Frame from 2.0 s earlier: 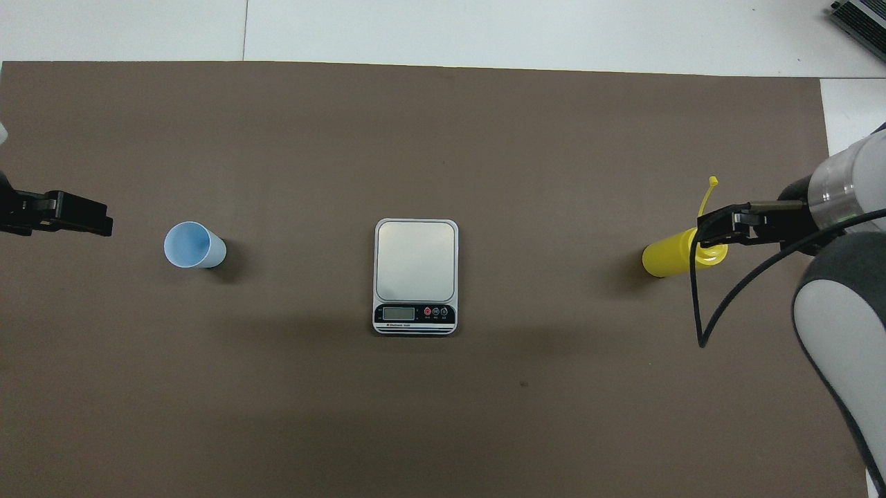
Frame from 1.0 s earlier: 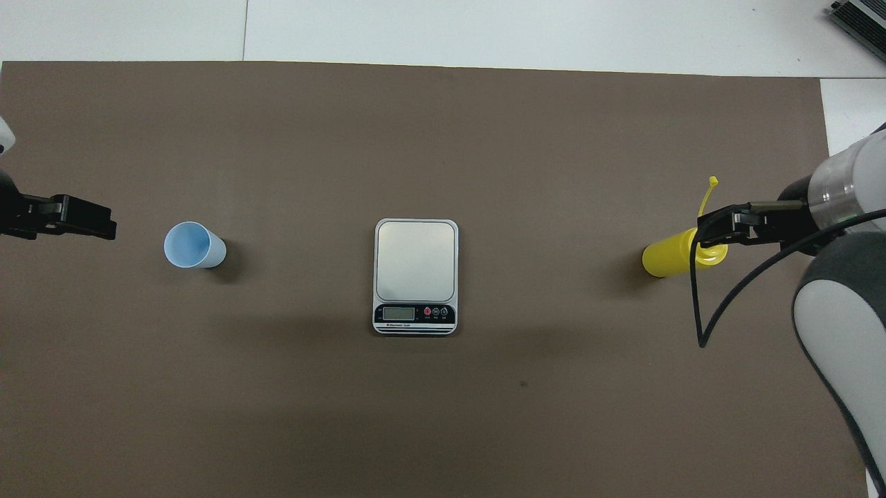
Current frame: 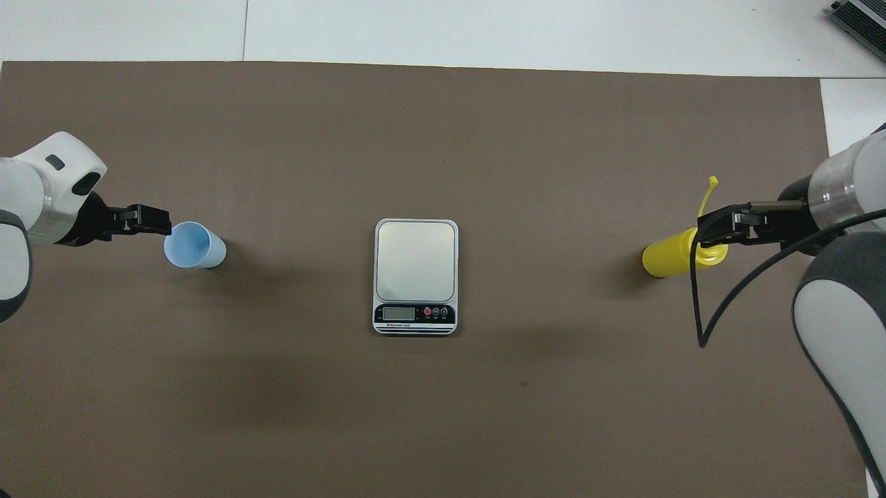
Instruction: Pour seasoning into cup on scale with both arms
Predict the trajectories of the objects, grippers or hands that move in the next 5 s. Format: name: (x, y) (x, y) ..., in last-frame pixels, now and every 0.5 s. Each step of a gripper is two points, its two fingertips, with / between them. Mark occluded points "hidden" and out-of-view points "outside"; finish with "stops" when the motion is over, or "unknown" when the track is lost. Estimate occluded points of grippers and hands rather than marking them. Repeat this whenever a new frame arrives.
blue plastic cup: (195, 246) (195, 246) (195, 247) (195, 251) (200, 240) (209, 217) (317, 226) (384, 240) (411, 245) (414, 236) (415, 235)
robot's left gripper: (163, 226)/(106, 232) (178, 241)/(127, 252) (193, 249)/(145, 262) (190, 255)/(167, 262) (177, 248)/(176, 248) (192, 224)/(190, 224) (301, 233)/(299, 233) (365, 244)/(363, 244) (392, 250)/(390, 250) (396, 238)/(394, 239) (397, 238)/(393, 239)

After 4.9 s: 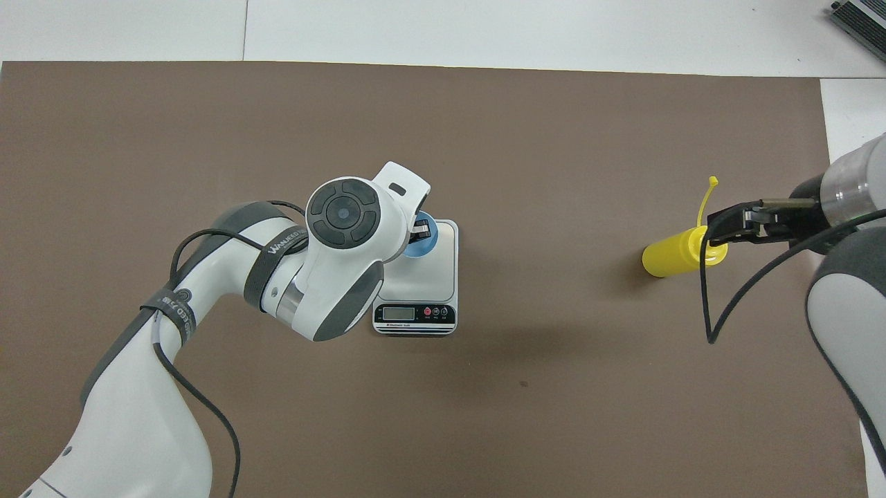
yellow squeeze bottle: (684, 252) (684, 252) (684, 252) (684, 252) (684, 252) (684, 252) (684, 252) (683, 253) (682, 244) (662, 213) (606, 177)
robot's left gripper: (396, 238)/(394, 239) (407, 230)/(376, 238) (332, 199)/(274, 210) (228, 201)/(161, 205) (148, 209)/(75, 206) (129, 214)/(55, 211) (124, 210)/(48, 206) (125, 213)/(49, 209) (125, 215)/(49, 211) (120, 216)/(44, 213) (114, 217)/(36, 215)
robot's right gripper: (789, 242)/(715, 238) (807, 243)/(733, 236) (803, 233)/(735, 208) (783, 207)/(735, 167) (750, 216)/(715, 172) (731, 232)/(699, 189) (709, 259)/(681, 215) (690, 277)/(666, 231) (679, 270)/(666, 238) (658, 235)/(650, 205) (603, 202)/(600, 170)

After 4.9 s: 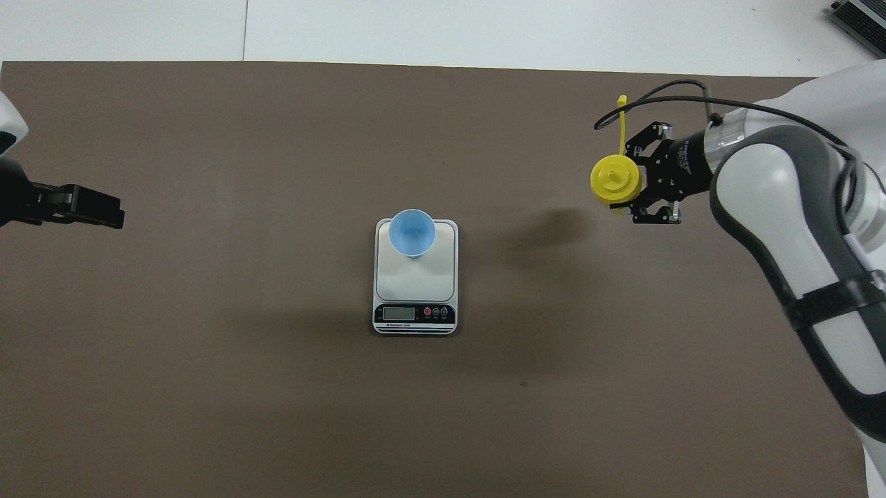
yellow squeeze bottle: (616, 180) (565, 165) (535, 144) (503, 147) (475, 148) (463, 143) (457, 140) (450, 141) (467, 121) (473, 114) (479, 115)
robot's right gripper: (614, 206)/(611, 174) (575, 180)/(571, 147) (542, 158)/(528, 129) (501, 163)/(481, 137) (485, 154)/(462, 132) (470, 147)/(445, 128) (466, 143)/(437, 129) (460, 144)/(430, 131) (466, 133)/(438, 117) (480, 120)/(467, 90) (471, 133)/(476, 98)

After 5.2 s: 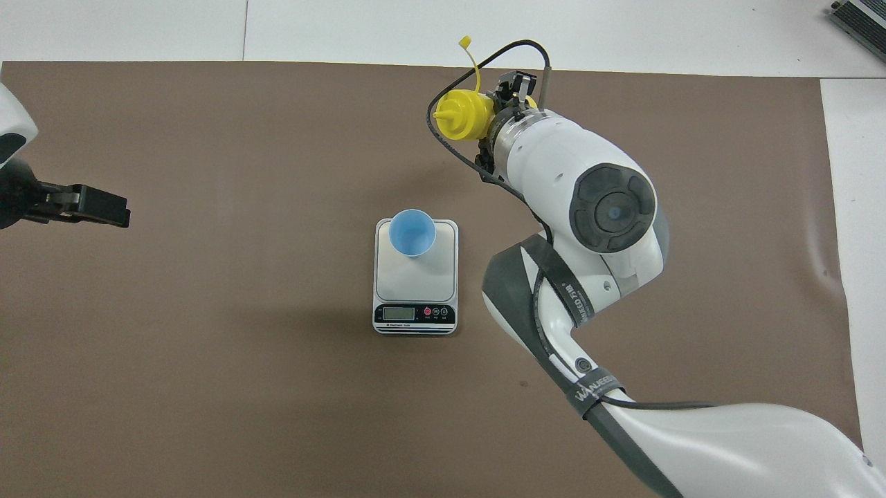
yellow squeeze bottle: (483, 115) (517, 124) (573, 168) (645, 229) (653, 251) (664, 258) stops
robot's right gripper: (484, 130)/(494, 95) (516, 148)/(529, 117) (572, 198)/(577, 167) (636, 248)/(634, 219) (644, 269)/(641, 240) (665, 285)/(656, 235) (715, 287)/(690, 240) (761, 273)/(729, 228) (778, 259)/(735, 218) (734, 263)/(676, 242) (692, 264)/(628, 257)

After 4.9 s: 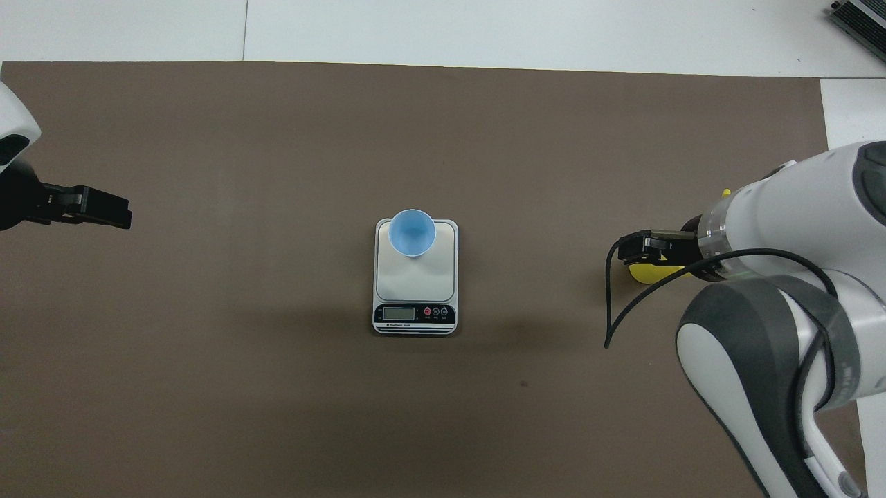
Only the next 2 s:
robot's right gripper: (693, 266)/(630, 257) (727, 238)/(660, 239) (789, 202)/(715, 207) (777, 206)/(706, 211) (772, 216)/(702, 220)

